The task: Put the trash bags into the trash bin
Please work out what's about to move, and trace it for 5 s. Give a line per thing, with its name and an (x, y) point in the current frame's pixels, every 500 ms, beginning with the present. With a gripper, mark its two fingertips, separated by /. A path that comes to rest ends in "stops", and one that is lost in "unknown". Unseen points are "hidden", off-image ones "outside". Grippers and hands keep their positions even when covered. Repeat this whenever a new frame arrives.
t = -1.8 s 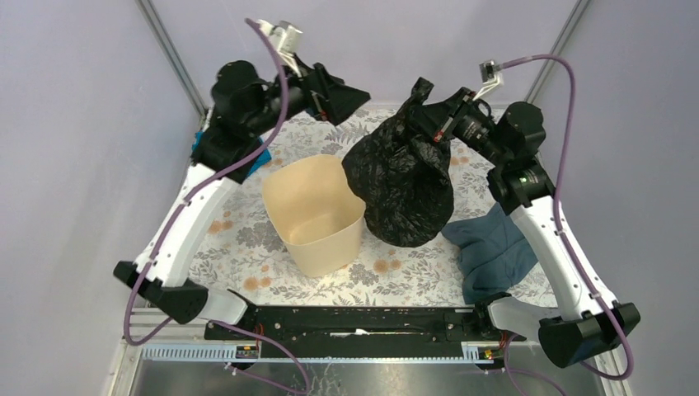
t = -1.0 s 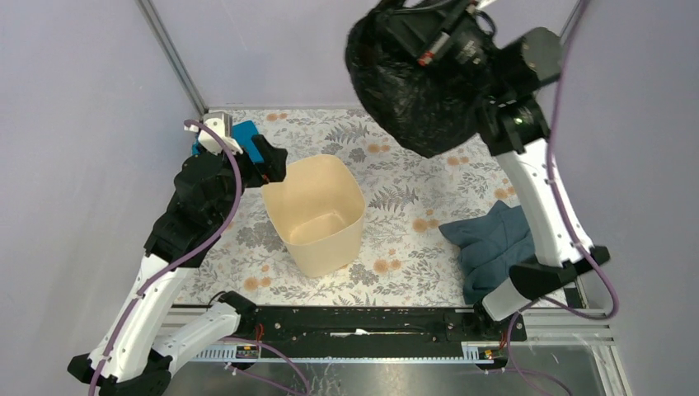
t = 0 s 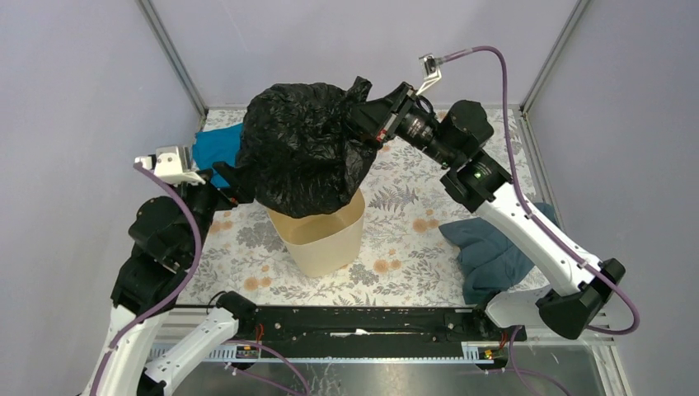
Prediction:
black trash bag: (306, 147) (310, 148) (319, 165) (322, 173) (298, 183) (317, 181) (321, 181) (317, 185) (312, 190) (314, 196) (317, 196)
robot's left gripper: (215, 168)/(253, 163) (231, 142)/(263, 135) (214, 135)/(250, 125) (217, 139)/(253, 128) (218, 171)/(253, 159) (251, 165)/(284, 158) (214, 143)/(252, 135) (281, 72)/(314, 70) (325, 145)/(336, 145) (319, 176)/(327, 176) (305, 153)/(326, 153)
robot's right gripper: (342, 108)/(342, 108) (343, 120)/(343, 120) (341, 116)/(341, 116) (329, 120)/(329, 120) (234, 153)/(234, 153) (303, 171)/(303, 171) (301, 164)/(301, 164) (296, 175)/(296, 175) (294, 183)/(294, 183) (295, 180)/(295, 180) (307, 185)/(307, 185)

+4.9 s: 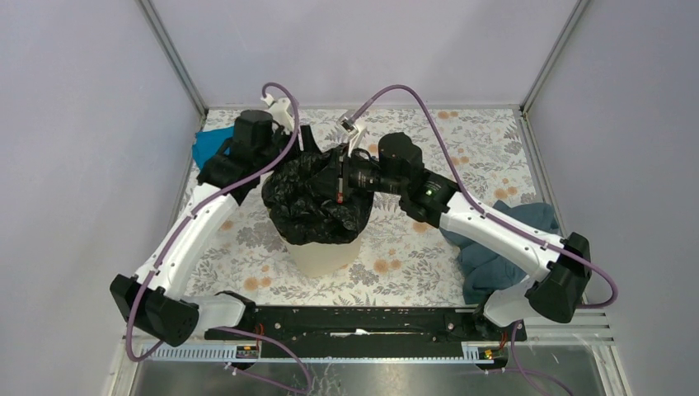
robot's left gripper: (310, 159)/(328, 160) (259, 151)/(292, 148) (226, 155)/(260, 150) (298, 185)/(305, 185) (273, 185)/(287, 187) (237, 208)/(259, 203) (268, 209)/(289, 203) (263, 201)/(289, 195) (261, 166)/(289, 167) (291, 157)/(309, 154) (292, 160)/(293, 160)
robot's right gripper: (304, 185)/(304, 185) (308, 175)/(308, 175) (316, 158)/(316, 158) (301, 153)/(301, 153) (286, 159)/(286, 159) (281, 192)/(281, 192) (298, 185)/(298, 185) (309, 186)/(310, 186) (303, 184)/(321, 170) (299, 204)/(320, 178) (297, 199)/(306, 187)

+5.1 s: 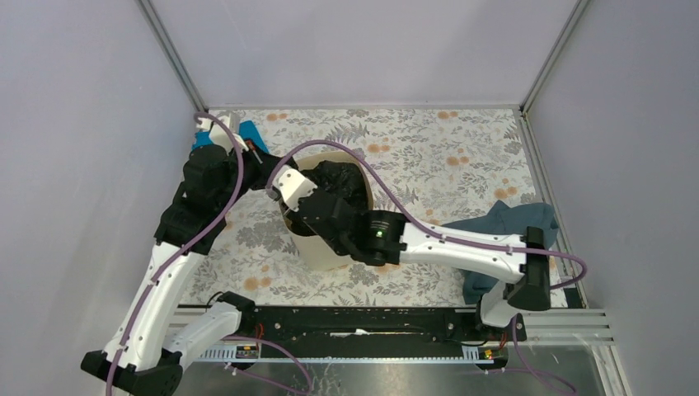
robot's left gripper: (283, 159)/(283, 159) (259, 183)/(259, 183) (254, 183)/(254, 183) (256, 182)/(256, 182) (255, 180)/(255, 180) (242, 191)/(251, 191) (245, 209)/(266, 193) (265, 175)/(266, 174) (285, 129)/(285, 129) (245, 162)/(268, 151) (268, 175)/(282, 160)
robot's right gripper: (303, 197)/(308, 190) (364, 175)/(366, 174) (357, 206)/(381, 192) (305, 196)/(340, 184) (345, 201)/(345, 201) (362, 193)/(362, 193) (351, 202)/(353, 201) (359, 203)/(360, 202) (360, 189)/(360, 189) (355, 194)/(355, 194) (352, 195)/(352, 195)

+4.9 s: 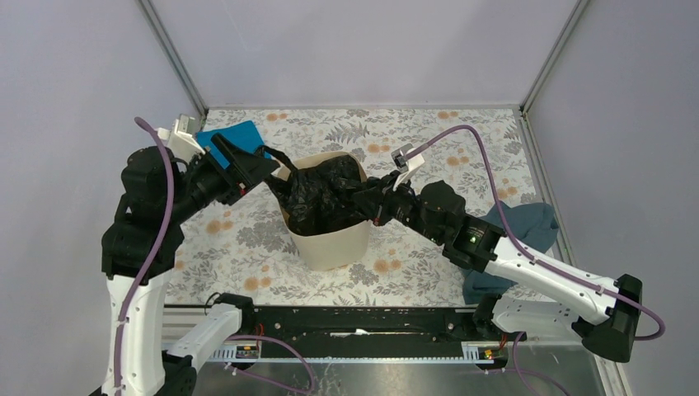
robot's left gripper: (264, 175)/(279, 161) (297, 168)/(310, 157) (273, 173)/(288, 156) (284, 163)/(291, 156) (279, 196)/(279, 196) (295, 247)/(295, 247) (279, 255)/(279, 255) (270, 247)/(281, 240) (232, 243)/(258, 229) (240, 214)/(265, 203) (251, 203)/(259, 199)
robot's right gripper: (352, 195)/(352, 195) (349, 196)/(349, 196) (350, 196)/(350, 196) (351, 197)/(351, 197) (367, 202)/(367, 202) (382, 216)/(383, 215) (384, 224)/(384, 224) (380, 227)/(395, 221) (375, 221)/(397, 193) (357, 216)/(367, 198) (364, 173)/(364, 173)

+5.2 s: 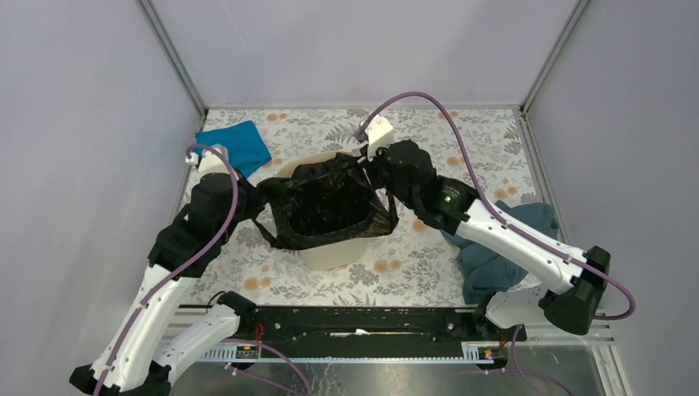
robot's left gripper: (258, 192)/(261, 191) (260, 173)/(265, 172) (262, 162)/(262, 162) (272, 190)/(272, 190) (261, 209)/(278, 199) (245, 222)/(270, 205) (275, 239)/(286, 231) (290, 240)/(291, 239) (290, 240)/(290, 239) (289, 238)/(290, 238) (292, 243)/(292, 243)
robot's right gripper: (366, 158)/(366, 158) (368, 138)/(372, 136) (365, 141)/(367, 140) (365, 169)/(369, 167) (363, 170)/(383, 165) (380, 172)/(405, 169) (375, 203)/(382, 204) (375, 219)/(376, 219) (385, 206)/(402, 206) (376, 196)/(389, 197) (373, 219)/(373, 219)

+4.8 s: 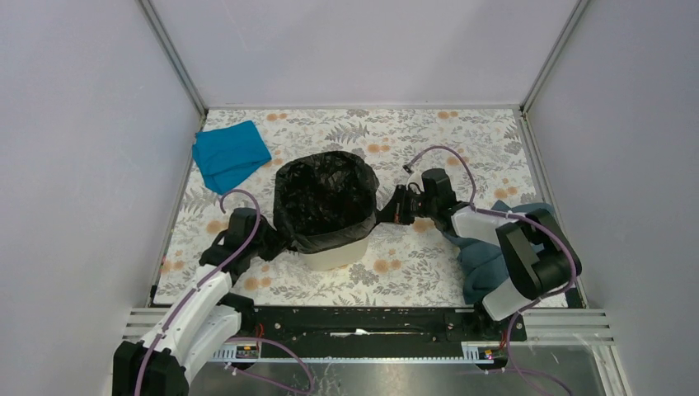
robot's left gripper: (291, 241)/(291, 241) (289, 244)/(289, 244) (270, 251)/(283, 232) (255, 183)/(275, 170) (336, 191)/(354, 193) (338, 194)/(359, 194) (323, 190)/(335, 190) (318, 183)/(337, 182) (319, 199)/(341, 197) (327, 218)/(344, 217) (323, 214)/(347, 213)
robot's right gripper: (375, 218)/(375, 218) (372, 219)/(372, 219) (374, 218)/(381, 220) (383, 206)/(400, 206) (382, 210)/(399, 211) (380, 211)/(396, 213) (373, 210)/(386, 216) (363, 215)/(376, 220) stops

